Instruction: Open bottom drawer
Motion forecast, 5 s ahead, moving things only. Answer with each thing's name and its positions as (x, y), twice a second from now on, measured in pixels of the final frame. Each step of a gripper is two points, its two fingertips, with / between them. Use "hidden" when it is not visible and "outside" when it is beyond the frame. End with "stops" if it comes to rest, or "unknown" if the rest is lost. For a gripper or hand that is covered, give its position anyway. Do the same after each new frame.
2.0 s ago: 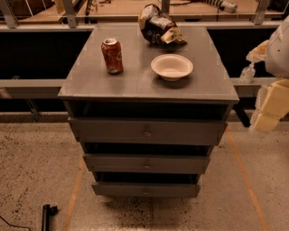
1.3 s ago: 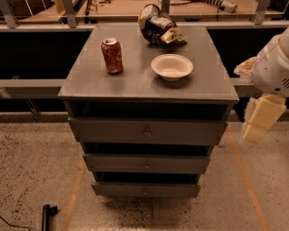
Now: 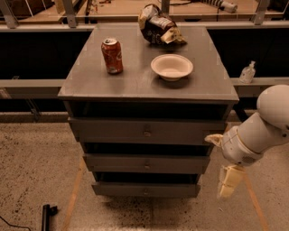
white robot gripper with tan fingers: (205, 139)/(222, 198) (195, 147)/(205, 202) (187, 158)/(189, 207) (179, 169)/(182, 215) (174, 176)/(176, 220) (172, 180)/(173, 223) (171, 182)/(172, 224) (171, 184)/(172, 225) (172, 182)/(173, 222) (173, 178)/(174, 217) (173, 180)/(173, 212)

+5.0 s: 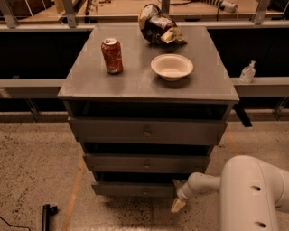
white robot gripper with tan fingers: (173, 180)/(173, 212) (172, 181)/(171, 200) (172, 182)/(171, 191) (172, 182)/(171, 192) (172, 182)/(171, 192) (172, 182)/(171, 192) (172, 182)/(171, 192) (172, 182)/(171, 196) (172, 182)/(172, 208) (171, 184)/(170, 209) (170, 186)/(168, 209)

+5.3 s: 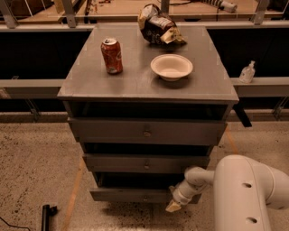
white robot gripper with tan fingers: (170, 187)/(167, 210) (170, 187)/(166, 206) (170, 187)/(166, 205) (170, 187)/(167, 207) (170, 187)/(168, 213) (170, 187)/(169, 219) (170, 188)/(168, 217) (169, 189)/(168, 212) (169, 191)/(167, 206) (169, 191)/(167, 206) (169, 196)/(168, 212)

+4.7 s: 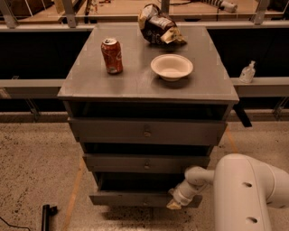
white robot gripper with tan fingers: (169, 191)/(167, 206) (169, 198)/(169, 215) (170, 206)/(170, 223) (170, 213)/(172, 228) (171, 220)/(172, 226) (174, 202)/(174, 227) (177, 188)/(177, 227) (176, 187)/(176, 223) (175, 186)/(176, 219) (174, 188)/(174, 210) (173, 189)/(172, 201)

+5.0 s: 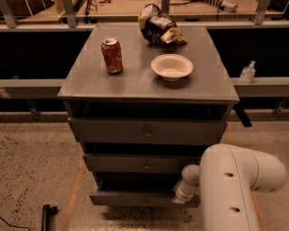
white robot gripper with tan fingers: (173, 189)/(172, 201) (173, 189)/(172, 201) (173, 189)/(172, 201) (173, 189)/(172, 201) (173, 189)/(172, 201) (174, 189)/(174, 211) (176, 188)/(178, 228) (176, 187)/(178, 227) (175, 186)/(178, 224) (174, 186)/(177, 222) (173, 188)/(175, 219)

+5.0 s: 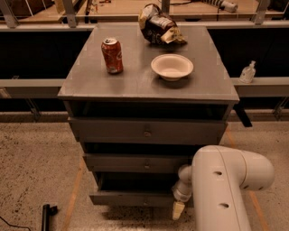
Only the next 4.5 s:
gray drawer with round knob: (145, 191) (145, 191) (145, 192) (145, 193) (145, 194) (145, 195) stops
white robot gripper with tan fingers: (173, 188)/(175, 219) (172, 190)/(173, 212) (173, 193)/(172, 205) (173, 195)/(172, 208) (173, 196)/(172, 208) (172, 198)/(171, 211) (172, 199)/(171, 212) (172, 201)/(171, 216) (171, 202)/(171, 224) (171, 202)/(171, 229)

